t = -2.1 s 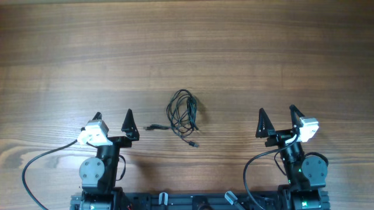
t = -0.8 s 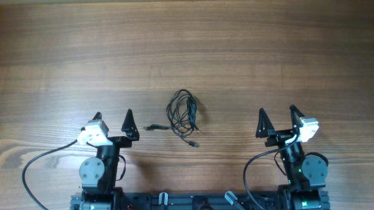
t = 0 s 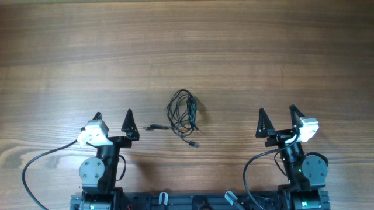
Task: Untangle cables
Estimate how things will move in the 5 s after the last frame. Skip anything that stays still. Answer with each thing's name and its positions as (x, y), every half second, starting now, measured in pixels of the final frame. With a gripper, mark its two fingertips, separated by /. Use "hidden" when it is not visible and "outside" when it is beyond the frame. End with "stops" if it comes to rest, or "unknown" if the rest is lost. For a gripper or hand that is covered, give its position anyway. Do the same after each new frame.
thin black cable: (182, 115) (182, 115) (182, 115) (182, 115) (182, 115) (182, 115) (182, 115) (182, 112) (183, 108) (182, 119) (160, 108)
black cable with black plugs: (182, 114) (182, 114) (182, 114) (182, 114) (182, 114) (182, 114) (182, 114) (183, 111) (184, 107) (182, 117) (160, 106)
black cable with silver USB plug: (183, 117) (183, 117) (183, 117) (183, 117) (183, 117) (183, 117) (183, 117) (184, 113) (184, 109) (183, 120) (161, 111)
robot's left gripper: (101, 113)/(129, 110) (101, 113)/(129, 110) (105, 111)/(134, 111) (123, 111)/(147, 116) (132, 94)/(156, 94) (175, 115)/(187, 113) (189, 121)/(192, 120) (188, 97)/(188, 97) (182, 103)/(182, 103) (180, 105)/(180, 105) (162, 81)/(162, 81)
robot's right gripper: (262, 109)/(290, 106) (262, 109)/(290, 106) (262, 109)/(291, 106) (254, 114)/(278, 108) (252, 103)/(279, 99) (245, 90)/(269, 92) (243, 91)/(266, 95) (233, 84)/(250, 86) (189, 97)/(203, 98) (176, 96)/(184, 99) (180, 96)/(197, 97)

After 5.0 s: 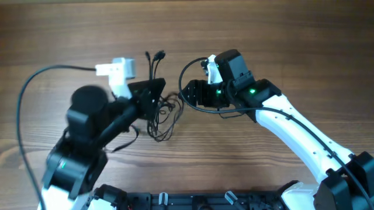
thin black cable: (161, 108) (154, 107) (146, 106) (139, 105) (138, 107) (137, 109) (140, 111) (155, 109) (171, 107) (183, 108) (181, 109)
black cable with black plugs: (161, 106) (154, 105) (146, 104) (139, 103) (138, 105) (137, 106) (140, 107) (155, 106) (171, 106) (184, 107) (182, 107)
black cable with silver USB plug: (162, 111) (156, 111) (149, 111) (143, 111) (142, 111) (141, 112) (143, 112) (157, 110) (172, 109) (185, 109) (186, 110)
robot's left gripper: (163, 81)/(163, 81) (136, 73)/(136, 73) (132, 71)/(132, 71) (129, 71)/(129, 71) (129, 71)/(129, 71) (129, 71)/(129, 71) (130, 71)/(130, 71) (93, 79)/(96, 74) (144, 104)/(157, 97) (174, 113)/(187, 110) (170, 108)/(170, 108)
robot's right gripper: (180, 96)/(196, 97) (175, 104)/(189, 103) (150, 116)/(157, 109) (147, 112)/(155, 107) (144, 121)/(146, 119) (139, 124)/(143, 121) (143, 123)/(143, 122) (190, 108)/(190, 108) (181, 108)/(181, 108) (185, 95)/(185, 95) (223, 98)/(223, 98)

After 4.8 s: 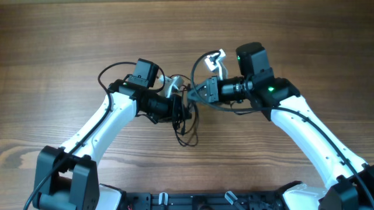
thin black cable: (185, 113) (175, 103) (146, 82) (148, 88) (146, 92) (153, 98) (161, 105) (162, 101) (187, 89) (175, 76) (144, 85)
black cable with black plugs: (185, 111) (178, 101) (151, 77) (151, 74) (151, 81) (166, 89) (181, 98) (175, 94) (196, 80) (185, 68) (157, 69)
black cable with silver USB plug: (186, 114) (186, 105) (152, 88) (153, 94) (156, 97) (176, 101) (196, 105) (199, 101) (213, 74) (219, 62) (198, 72)
robot's left gripper: (190, 117)/(190, 117) (139, 86)/(139, 86) (133, 52)/(133, 52) (130, 40)/(130, 40) (118, 53)/(119, 52) (97, 75)/(114, 63) (167, 80)/(181, 87) (199, 91)/(203, 93) (186, 83)/(186, 83) (158, 65)/(158, 65) (93, 62)/(93, 62)
robot's right gripper: (190, 95)/(190, 95) (246, 92)/(251, 94) (212, 80)/(224, 78) (170, 104)/(182, 95) (175, 102)/(176, 101) (229, 75)/(229, 75) (211, 78)/(211, 78) (212, 74)/(212, 74) (289, 46)/(289, 46) (303, 48)/(303, 48) (303, 60)/(304, 60)

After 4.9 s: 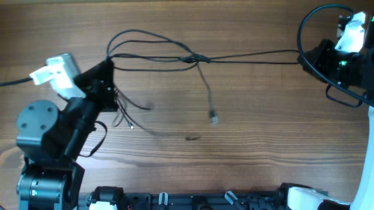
thin black cable: (149, 79) (122, 108) (116, 128) (120, 133) (119, 132) (156, 80) (180, 88) (182, 96) (180, 97) (167, 79) (120, 79)
black cable with black plugs: (164, 63) (130, 95) (124, 118) (128, 125) (127, 124) (161, 74) (183, 73) (186, 78) (185, 78) (184, 79) (184, 82)
black cable with silver USB plug: (205, 65) (171, 100) (163, 120) (165, 123) (164, 123) (175, 85) (190, 83) (192, 85) (192, 85) (192, 90) (196, 95)
robot's left gripper: (109, 61)/(109, 61) (80, 61)/(81, 61) (137, 74)/(148, 73) (123, 116)/(131, 111) (128, 101)/(129, 100) (155, 28)/(155, 28) (196, 31)/(196, 31) (205, 52)/(205, 52) (191, 44)/(191, 44) (179, 33)/(179, 33) (93, 7)/(93, 7)
robot's right gripper: (301, 58)/(302, 58) (294, 58)/(295, 58) (273, 54)/(283, 56) (271, 54)/(284, 56) (271, 56)/(285, 59) (262, 53)/(274, 54) (237, 68)/(247, 60) (217, 50)/(231, 53) (202, 51)/(215, 56) (192, 64)/(194, 65) (232, 70)/(233, 71)

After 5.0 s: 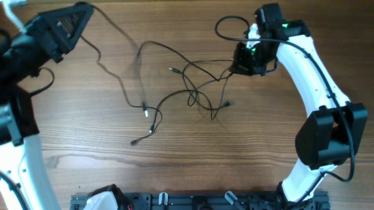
thin black cable: (120, 79) (64, 67) (53, 82) (46, 99) (42, 106) (39, 105) stops
black cable with black plugs: (184, 82) (207, 98) (207, 98) (207, 98) (207, 98) (207, 98) (207, 98) (207, 98) (205, 97) (192, 95) (181, 93)
black cable with silver USB plug: (196, 95) (205, 111) (205, 111) (205, 111) (205, 111) (205, 111) (205, 111) (205, 111) (203, 109) (197, 99) (193, 93)
robot's left gripper: (93, 7)/(93, 7) outside outside outside outside/(12, 26) (120, 55)/(147, 47) (220, 95)/(234, 111) (235, 109)/(246, 123) (232, 114)/(232, 114) (212, 60)/(212, 60) (188, 52)/(188, 52)
robot's right gripper: (232, 70)/(233, 71) (262, 70)/(264, 71) (264, 73)/(265, 74) (264, 75)/(265, 76) (257, 71)/(258, 71) (253, 56)/(269, 59) (280, 54)/(296, 60) (278, 58)/(295, 65) (278, 62)/(294, 68) (262, 62)/(277, 66) (209, 65)/(224, 60)

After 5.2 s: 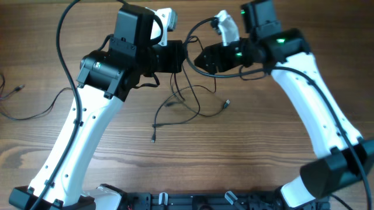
black cable with black plugs: (178, 92) (167, 82) (96, 63) (75, 80) (54, 98) (50, 102) stops
black cable with silver USB plug: (193, 93) (190, 96) (229, 88) (234, 87) (239, 87) (239, 83) (237, 78) (234, 77) (230, 79) (227, 79) (217, 69)
robot's left gripper: (187, 54)/(187, 54) (155, 48)/(155, 47) (39, 50)/(39, 50) (9, 46)/(9, 46) outside (48, 56)/(66, 30) (160, 53)/(183, 59) (226, 43)/(243, 62) (220, 42)/(231, 59) (244, 58)/(250, 76) (228, 46)/(228, 46)
robot's right gripper: (197, 62)/(211, 57) (208, 64)/(209, 64) (283, 66)/(284, 66) (314, 70)/(314, 70) (287, 67)/(287, 67) (253, 58)/(253, 59) (254, 23)/(254, 23) (245, 20)/(245, 20) (250, 18)/(250, 18) (241, 19)/(241, 19) (236, 20)/(244, 29)

